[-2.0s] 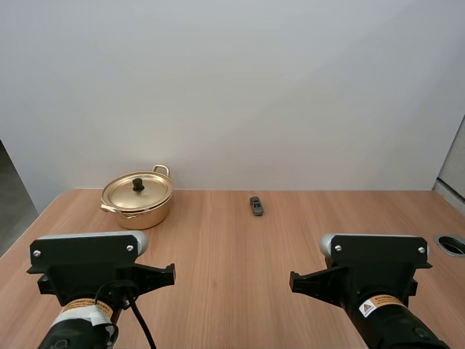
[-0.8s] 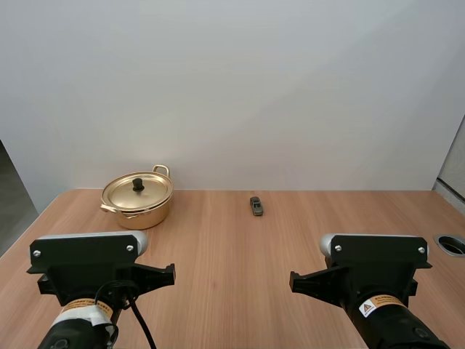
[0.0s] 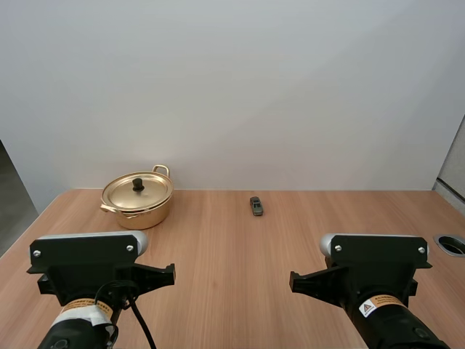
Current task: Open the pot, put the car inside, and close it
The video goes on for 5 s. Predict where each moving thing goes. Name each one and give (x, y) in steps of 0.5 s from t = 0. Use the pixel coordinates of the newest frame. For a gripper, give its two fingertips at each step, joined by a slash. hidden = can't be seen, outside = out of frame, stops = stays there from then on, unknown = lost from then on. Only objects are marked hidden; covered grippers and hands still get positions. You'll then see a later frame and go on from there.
robot's left gripper: (128, 247)/(128, 247) (128, 247)/(128, 247) (128, 247)/(128, 247) (128, 247)/(128, 247) (128, 247)/(128, 247) (128, 247)/(128, 247) (127, 239)/(127, 239) (127, 229)/(127, 229) (113, 196)/(113, 196) (83, 160)/(83, 160) (67, 142)/(67, 142)
robot's right gripper: (333, 258)/(333, 258) (333, 258)/(333, 258) (333, 258)/(333, 258) (333, 258)/(333, 258) (333, 258)/(333, 258) (333, 258)/(333, 258) (328, 256)/(328, 256) (333, 253)/(333, 253) (357, 195)/(357, 195) (381, 120)/(381, 120) (334, 100)/(334, 100)

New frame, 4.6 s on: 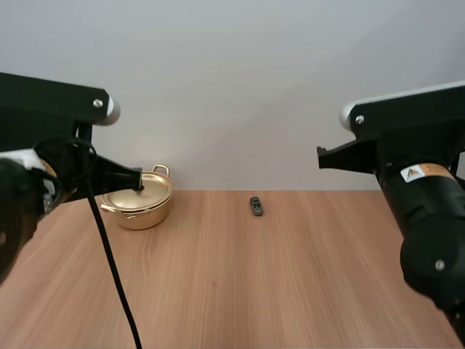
robot's left gripper: (81, 154)/(81, 154) (71, 134)/(71, 134) (85, 94)/(85, 94) (110, 141)/(116, 141) (71, 144)/(110, 156) (76, 129)/(113, 143) (108, 124)/(143, 129) (122, 156)/(153, 159) (128, 175)/(158, 178) (130, 177)/(159, 181) (132, 185)/(160, 189)
robot's right gripper: (372, 113)/(372, 113) (327, 100)/(327, 100) (287, 110)/(287, 110) (254, 145)/(282, 149) (251, 142)/(278, 147) (250, 142)/(279, 148) (266, 153)/(295, 154) (274, 152)/(304, 154) (274, 152)/(303, 154) (274, 152)/(303, 154) (269, 149)/(299, 152)

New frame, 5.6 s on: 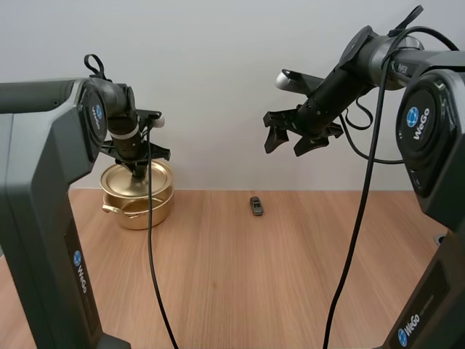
gold pot lid with black knob: (136, 179) (110, 109) (90, 63) (84, 57) (84, 57) (84, 57) (79, 49) (62, 28) (40, 0) (41, 13) (42, 14)
small dark gray toy car: (256, 206) (256, 206) (256, 206) (256, 206) (256, 206) (256, 206) (249, 198) (221, 188) (182, 181) (155, 175) (138, 190)
robot's left gripper: (139, 172)/(150, 173) (116, 91)/(129, 93) (87, 33)/(105, 37) (86, 34)/(104, 38) (86, 34)/(104, 38) (86, 34)/(104, 38) (85, 30)/(103, 36) outside outside outside outside
robot's right gripper: (269, 148)/(298, 152) (264, 159)/(291, 161) (257, 192)/(281, 187) (250, 196)/(272, 186) (248, 209)/(271, 200) (247, 217)/(269, 208) (249, 212)/(259, 209) (205, 179)/(216, 176) (173, 183)/(184, 176) (145, 178)/(155, 171) (130, 192)/(139, 185)

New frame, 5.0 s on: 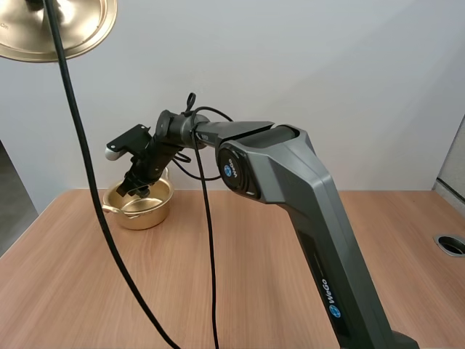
gold pot lid with black knob: (42, 14) (42, 14) (42, 14) (42, 14) (64, 60) (87, 107) (109, 153) (127, 167) (135, 170) (144, 184) (143, 187)
small dark gray toy car: (138, 190) (143, 197) (135, 199) (129, 207) (130, 206) (130, 206) (131, 206) (131, 206) (131, 206) hidden hidden
robot's left gripper: outside outside outside outside outside (57, 71)/(79, 77) (107, 131)/(122, 134) (128, 151)/(141, 153) (138, 158)/(149, 160) (146, 171)/(157, 173) (147, 169)/(158, 170)
robot's right gripper: (130, 192)/(139, 185) (135, 200)/(144, 192) (127, 201)/(137, 193) (126, 195)/(145, 177) (157, 148)/(157, 148) (214, 136)/(214, 136) (263, 112)/(263, 112) (305, 59)/(305, 59) (341, 27)/(341, 27) stops

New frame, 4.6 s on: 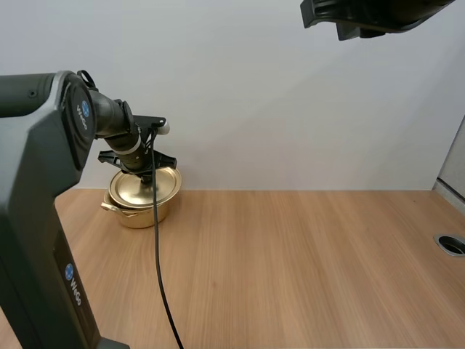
robot's left gripper: (147, 175)/(158, 177) (148, 169)/(159, 170) (143, 177)/(154, 178) (142, 179)/(153, 180) (135, 178)/(160, 181) (132, 176)/(159, 182) (129, 131)/(131, 131) (103, 90)/(103, 90) (85, 46)/(86, 46) (112, 54)/(112, 54) (148, 79)/(148, 79)
robot's right gripper: (342, 25)/(342, 25) (342, 23)/(342, 23) (342, 22)/(342, 22) (342, 21)/(342, 21) (342, 21)/(342, 21) (339, 21)/(339, 21) (340, 21)/(340, 21) (369, 77)/(369, 77) (344, 142)/(344, 142) (340, 202)/(340, 202) (341, 240)/(341, 240)

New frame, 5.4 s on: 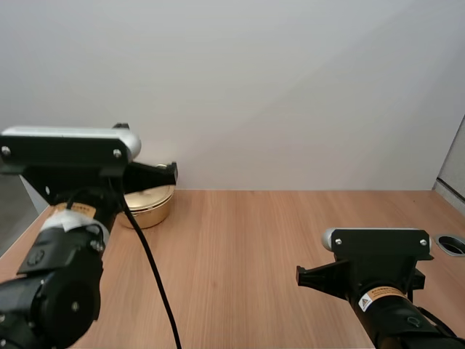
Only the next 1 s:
robot's left gripper: (128, 132)/(128, 132) (150, 212)/(150, 212) (145, 244)/(145, 245)

